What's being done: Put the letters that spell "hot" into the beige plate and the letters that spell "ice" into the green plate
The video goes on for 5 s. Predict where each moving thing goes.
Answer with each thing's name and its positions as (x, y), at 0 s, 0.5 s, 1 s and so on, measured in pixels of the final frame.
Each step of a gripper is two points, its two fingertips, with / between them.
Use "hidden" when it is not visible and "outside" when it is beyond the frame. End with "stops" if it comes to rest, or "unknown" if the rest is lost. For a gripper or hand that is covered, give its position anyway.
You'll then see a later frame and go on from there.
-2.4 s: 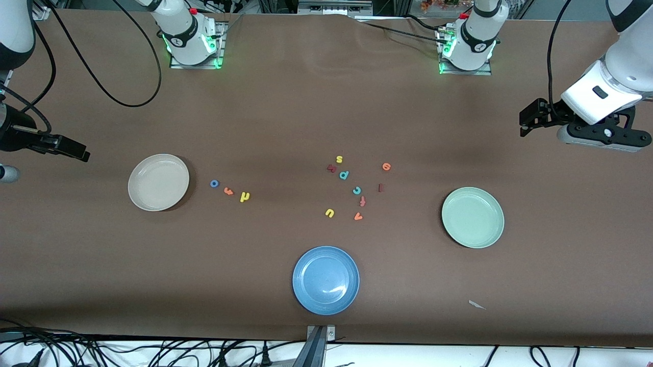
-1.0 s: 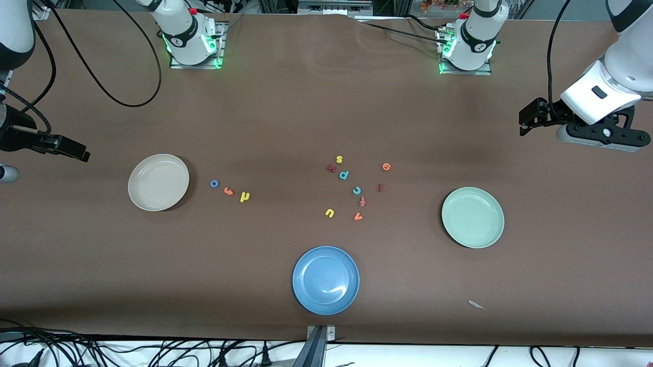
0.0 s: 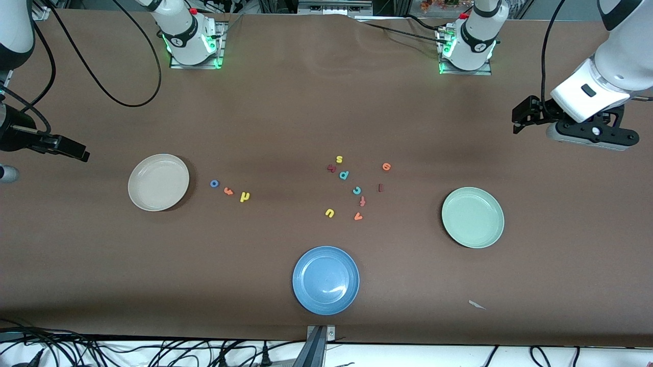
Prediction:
robot's left gripper: (516, 130)/(557, 137) (479, 128)/(517, 139) (432, 155)/(464, 166) (374, 173)/(404, 176) (360, 188)/(387, 191) (353, 190)/(377, 190) (350, 191)/(370, 187) (349, 192)/(366, 188) (349, 192)/(362, 188) (353, 193)/(360, 190) (377, 197)/(385, 195)
robot's right gripper: (48, 150)/(86, 158) (49, 150)/(86, 158) (49, 150)/(87, 157) (50, 149)/(87, 156) (73, 150)/(110, 157) (140, 170)/(174, 178) (175, 180)/(205, 185) (190, 182)/(218, 182) (203, 181)/(218, 179) (205, 184)/(220, 183) (207, 184)/(221, 183)

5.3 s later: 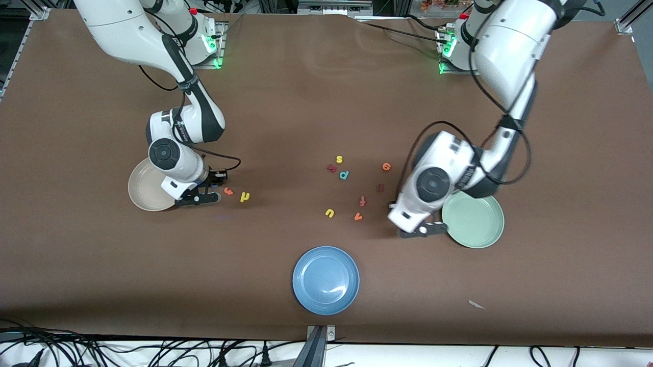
robot's left gripper: (403, 207)/(412, 206) (458, 214)/(467, 215) (457, 214)/(474, 215) (420, 206)/(447, 211) (370, 186)/(396, 193) (371, 187)/(386, 191) (374, 187)/(385, 190) (381, 185)/(384, 186) (430, 198)/(433, 199) (479, 209)/(482, 210) (471, 206)/(486, 213)
robot's right gripper: (208, 185)/(220, 183) (211, 185)/(219, 184) (211, 185)/(219, 184) (203, 183)/(211, 182) (160, 183)/(169, 182) (138, 177)/(147, 177) (140, 177)/(148, 177) (142, 177)/(150, 176) (147, 175)/(159, 174) (149, 183)/(177, 181) (190, 188)/(217, 186)

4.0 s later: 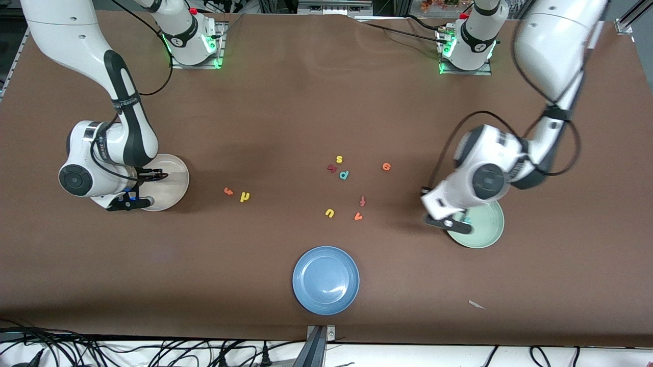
robot's left gripper: (437, 200)/(440, 201) (479, 209)/(482, 210) (469, 206)/(486, 213) (425, 190)/(453, 198) (377, 166)/(405, 168) (376, 169)/(403, 172) (374, 166)/(397, 169) (378, 167)/(394, 169) stops
robot's right gripper: (146, 175)/(160, 174) (153, 184)/(181, 182) (193, 188)/(220, 186) (214, 194)/(236, 190) (219, 192)/(234, 189) (223, 194)/(234, 191) (225, 193)/(231, 192) (202, 192)/(208, 191) (157, 181)/(163, 181) (158, 176)/(163, 176) (149, 177)/(169, 178)

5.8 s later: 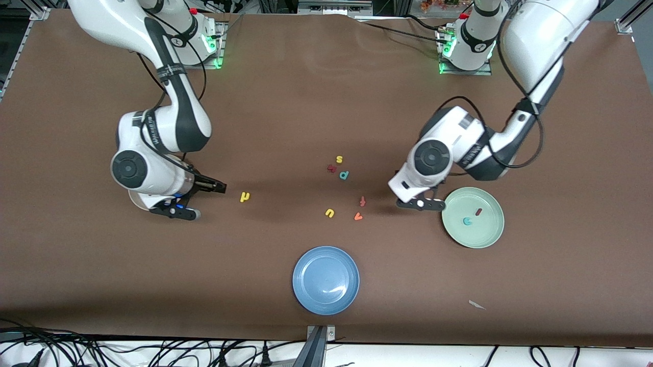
yellow letter h: (245, 197) hidden hidden hidden hidden hidden hidden hidden hidden (145, 176) (145, 176)
robot's left gripper: (414, 181)/(422, 181) (474, 204)/(483, 206) (464, 204)/(492, 212) (480, 189)/(516, 195) (516, 164)/(559, 167) (526, 139)/(568, 144) (526, 118)/(567, 122) stops
robot's right gripper: (194, 183)/(222, 189) (222, 193)/(248, 197) (232, 195)/(256, 198) (237, 196)/(254, 198) (242, 197)/(249, 198) (223, 194)/(230, 196) (169, 182)/(177, 183) (145, 176)/(152, 176) (139, 176)/(150, 176) (120, 184)/(148, 184) (88, 178)/(122, 176)

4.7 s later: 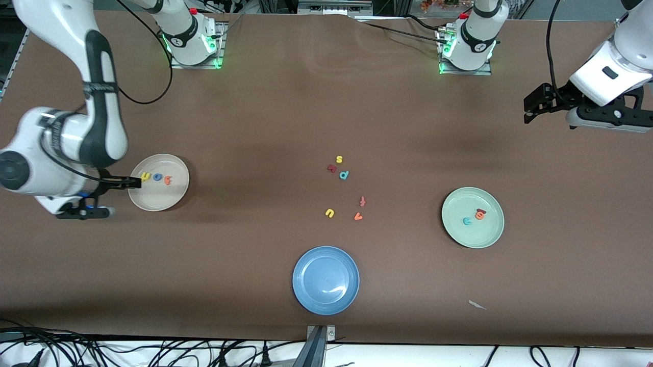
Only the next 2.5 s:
robot's right gripper: (109, 185)/(139, 185) (82, 176)/(117, 175) (61, 171)/(99, 173) (46, 167)/(84, 170) (40, 159)/(80, 165) (38, 157)/(78, 163)

